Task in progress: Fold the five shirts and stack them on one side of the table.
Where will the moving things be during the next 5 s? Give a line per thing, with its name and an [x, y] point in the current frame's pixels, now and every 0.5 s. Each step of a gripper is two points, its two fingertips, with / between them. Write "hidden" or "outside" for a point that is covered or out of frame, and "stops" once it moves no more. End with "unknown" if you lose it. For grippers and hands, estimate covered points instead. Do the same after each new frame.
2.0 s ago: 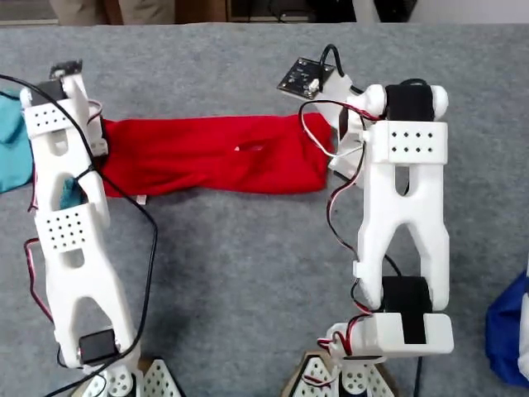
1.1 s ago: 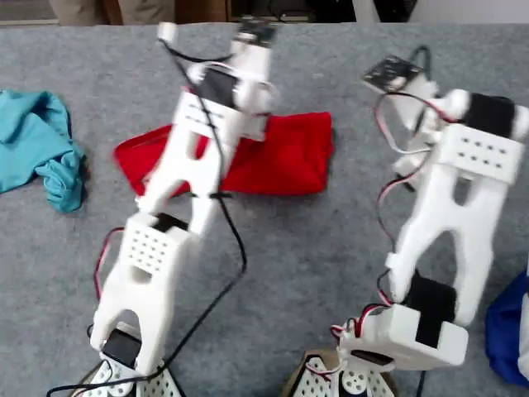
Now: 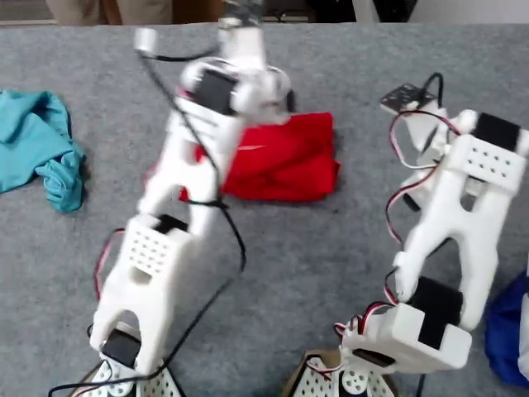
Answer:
red shirt: [260, 158] [260, 158] [260, 158] [260, 158] [260, 158] [260, 158] [260, 155] [261, 149] [261, 143] [266, 144] [277, 157]
left gripper: [260, 116]/[291, 106] [151, 138]/[184, 133] [161, 157]/[192, 156] [166, 149]/[198, 144] [179, 153]/[202, 149] [193, 156]/[206, 154] [204, 149]/[210, 147] [209, 126]/[215, 123] [214, 102]/[220, 99] [248, 109]/[255, 106] [327, 162]/[333, 160]
right gripper: [410, 198]/[417, 204] [352, 181]/[359, 187] [337, 179]/[344, 185] [338, 175]/[345, 180] [338, 158]/[345, 162] [339, 140]/[345, 145] [351, 127]/[357, 131] [380, 121]/[386, 125] [409, 115]/[416, 119] [449, 114]/[455, 118] [504, 123]/[511, 127]

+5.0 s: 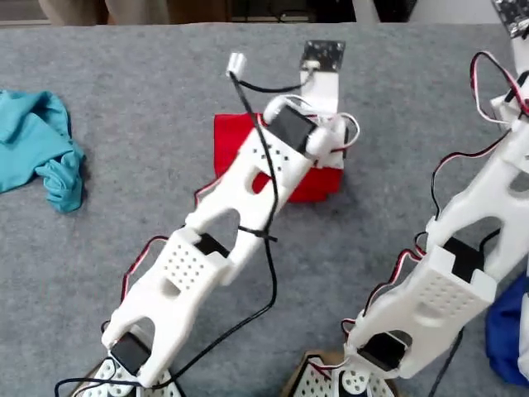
left gripper: [327, 162]/[333, 160] [318, 156]/[336, 151] [305, 146]/[323, 142] [297, 141]/[304, 140] [304, 144]/[310, 142] [294, 139]/[300, 137] [261, 132]/[268, 131] [238, 139]/[238, 139] [238, 171]/[229, 174] [231, 185]/[222, 188] [226, 192]/[217, 195]
right gripper: [504, 123]/[511, 127] [504, 123]/[511, 127] [504, 123]/[511, 127] [503, 123]/[510, 126] [493, 120]/[500, 123] [456, 124]/[463, 126] [393, 139]/[401, 141] [347, 156]/[355, 158] [324, 133]/[331, 134] [306, 124]/[314, 125] [303, 132]/[310, 133]

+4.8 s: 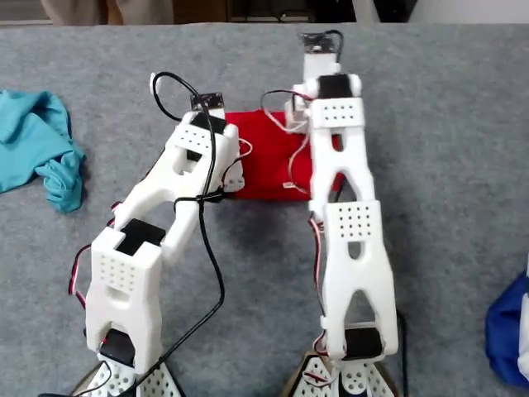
left gripper: [226, 192]/[217, 195] [226, 192]/[217, 195] [226, 144]/[227, 143] [230, 127]/[236, 123] [231, 132]/[238, 129] [234, 133]/[237, 131] [244, 153]/[239, 153] [253, 176]/[244, 180] [246, 194]/[237, 198] [248, 185]/[239, 189] [233, 182]/[230, 183]
right gripper: [296, 131]/[303, 132] [312, 132]/[320, 133] [320, 118]/[328, 119] [325, 129]/[332, 131] [333, 158]/[340, 163] [337, 152]/[344, 155] [327, 131]/[334, 133] [318, 121]/[326, 122] [319, 117]/[326, 118] [329, 104]/[337, 105] [337, 107]/[344, 109]

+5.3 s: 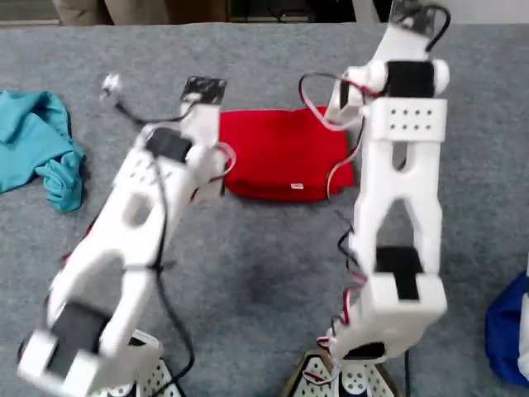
red shirt: [285, 154] [285, 154] [285, 154] [285, 154] [285, 154] [280, 146] [274, 136] [314, 142] [373, 149] [432, 157] [480, 195]
teal shirt: [35, 146] [35, 146] [35, 146] [35, 146] [35, 146] [33, 140] [31, 134] stops
blue shirt: [511, 331] [511, 331] [511, 331] [511, 331] [511, 331] [506, 316] [501, 298] stops
white printed shirt: [526, 329] [526, 329] [526, 329] [526, 329] [526, 329] [522, 309] [517, 285] stops
gray felt mat: [264, 210] [264, 210] [264, 210] [264, 210] [264, 210] [262, 202] [258, 192] stops
left gripper: [204, 197]/[211, 196] [175, 222]/[182, 220] [146, 246]/[154, 244] [129, 261]/[137, 259] stops
right gripper: [336, 126]/[342, 129] [314, 138]/[319, 148] [292, 150]/[295, 167] [280, 158]/[282, 181] [282, 161]/[285, 188] [286, 165]/[289, 185] [290, 169]/[292, 179] [326, 167]/[328, 176] [381, 164]/[381, 173] [436, 160]/[435, 170] outside

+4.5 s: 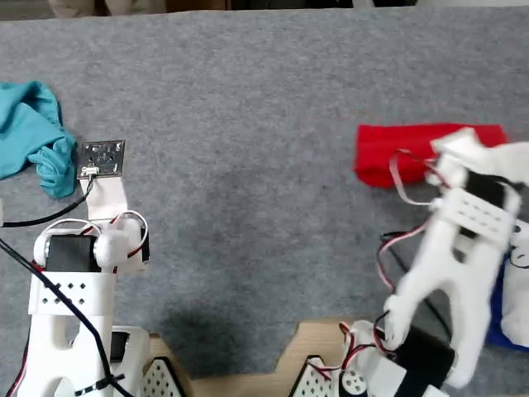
red shirt: [432, 157] [480, 195] [527, 233] [522, 247] [522, 256] [522, 256] [522, 256] [523, 259] [526, 272] [527, 279] [527, 279]
teal shirt: [31, 134] [31, 134] [31, 134] [31, 134] [31, 134] [31, 134] [31, 134] [31, 136] [31, 148] [31, 154] [31, 154]
blue shirt: [501, 298] [501, 298] [501, 298] [501, 298] [501, 298] [501, 298] [501, 298] [503, 301] [507, 316] [509, 324] [509, 324]
white printed shirt: [517, 285] [517, 285] [517, 285] [517, 285] [517, 285] [517, 285] [517, 285] [518, 288] [522, 302] [523, 309] [523, 309]
gray felt mat: [258, 192] [258, 192] [258, 192] [258, 192] [258, 192] [258, 192] [258, 192] [259, 195] [262, 205] [263, 211] [263, 211]
left gripper: [129, 263]/[137, 261] [129, 263]/[137, 260] [128, 262]/[136, 260] [128, 262]/[136, 259] [127, 259]/[135, 256] [125, 247]/[134, 245] [128, 215]/[136, 212] [133, 227]/[141, 226] [134, 252]/[143, 252] [93, 209]/[118, 206] outside
right gripper: [436, 160]/[435, 170] outside outside outside outside [482, 211]/[482, 221] [368, 146]/[374, 150] [377, 184]/[384, 190] [401, 214]/[406, 221] [396, 180]/[402, 185] [333, 162]/[341, 165]

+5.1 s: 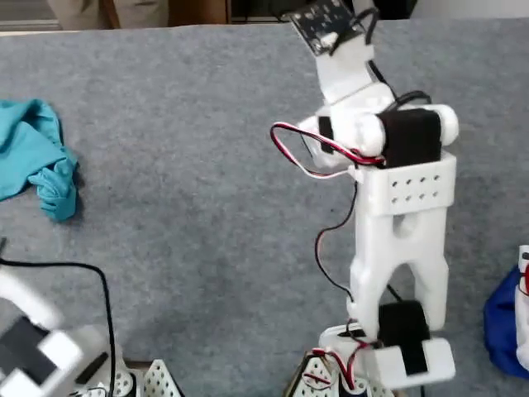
dark olive shirt: hidden hidden hidden hidden hidden [120, 153] [144, 173] [169, 194] [193, 214] [196, 213] [219, 207]
left gripper: outside outside outside outside outside [117, 139]/[126, 132] [113, 173]/[122, 167] [108, 207]/[117, 201] [103, 241]/[113, 235] [111, 241]/[120, 236] [130, 208]/[139, 203]
right gripper: [319, 161]/[326, 164] [293, 160]/[300, 162] [268, 158]/[274, 159] [270, 160]/[277, 162] [314, 168]/[321, 172] [359, 176]/[366, 182] [313, 191]/[324, 198] [267, 206]/[281, 214] [222, 222]/[239, 230] [246, 205]/[255, 209] [345, 166]/[351, 172]

